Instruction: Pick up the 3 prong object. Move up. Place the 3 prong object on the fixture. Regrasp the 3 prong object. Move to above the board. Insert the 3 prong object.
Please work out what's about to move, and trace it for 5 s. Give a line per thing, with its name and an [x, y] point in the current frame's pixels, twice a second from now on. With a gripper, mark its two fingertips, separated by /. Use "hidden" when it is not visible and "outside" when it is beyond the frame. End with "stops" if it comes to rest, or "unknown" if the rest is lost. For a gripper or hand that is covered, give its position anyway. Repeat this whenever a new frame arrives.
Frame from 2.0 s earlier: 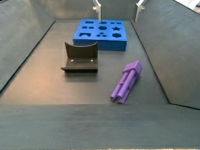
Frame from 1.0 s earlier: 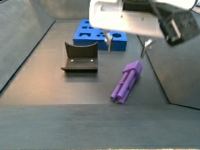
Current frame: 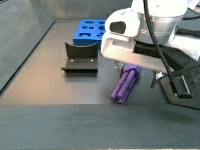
purple three-prong object: [127, 81] [127, 81] [127, 81] [127, 81] [126, 81] [125, 80] [126, 80] [126, 72] [128, 60] [130, 46] [130, 32]
gripper: [122, 77]/[150, 85] [120, 75]/[147, 82] [111, 75]/[136, 83] [112, 84]/[136, 93] [116, 86]/[131, 91] [118, 85]/[128, 89] [117, 85]/[128, 89] [117, 79]/[129, 83] [118, 67]/[131, 72] [120, 56]/[134, 61] [123, 40]/[138, 45]

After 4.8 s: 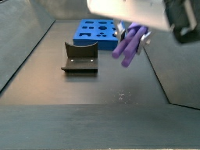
purple three-prong object: [132, 37] [127, 24] [108, 13] [95, 9] [86, 6] [80, 5] [81, 5] [81, 24] [81, 40] [80, 45] [80, 45]
gripper: [122, 47]/[136, 51] [116, 32]/[131, 35] [101, 24]/[114, 24] [89, 21]/[102, 20] [79, 17]/[92, 17] [74, 15]/[86, 15] [74, 13]/[86, 14] [75, 23]/[87, 24] [75, 43]/[86, 43] [69, 51]/[91, 51] [66, 38]/[90, 38]

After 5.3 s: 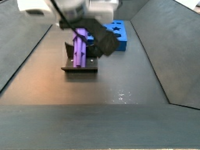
purple three-prong object: [80, 45] [80, 45] [80, 45] [80, 45] [80, 45] [80, 45] [80, 45] [80, 45] [80, 45] [80, 45] [80, 39]
gripper: [64, 27]/[89, 28] [62, 6]/[88, 6] outside outside outside outside outside outside [69, 17]/[94, 15] [71, 34]/[93, 32] [72, 44]/[93, 42]

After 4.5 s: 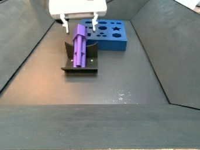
purple three-prong object: [80, 45] [80, 39] [81, 32] [81, 19] [81, 4] hidden hidden hidden hidden hidden hidden
gripper: [71, 34]/[93, 32] [72, 44]/[93, 42] [77, 36]/[87, 36] [77, 19]/[88, 19] outside outside outside outside outside outside outside

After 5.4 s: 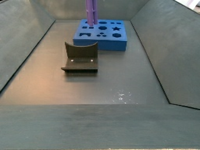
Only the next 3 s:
purple three-prong object: [91, 5] [93, 8] [96, 12] [96, 15] [102, 13] [101, 17] [99, 25]
gripper: outside outside [94, 4]/[101, 6] [97, 5]/[102, 7] [103, 4]/[109, 6] [102, 8]/[107, 10] [101, 18]/[105, 20]

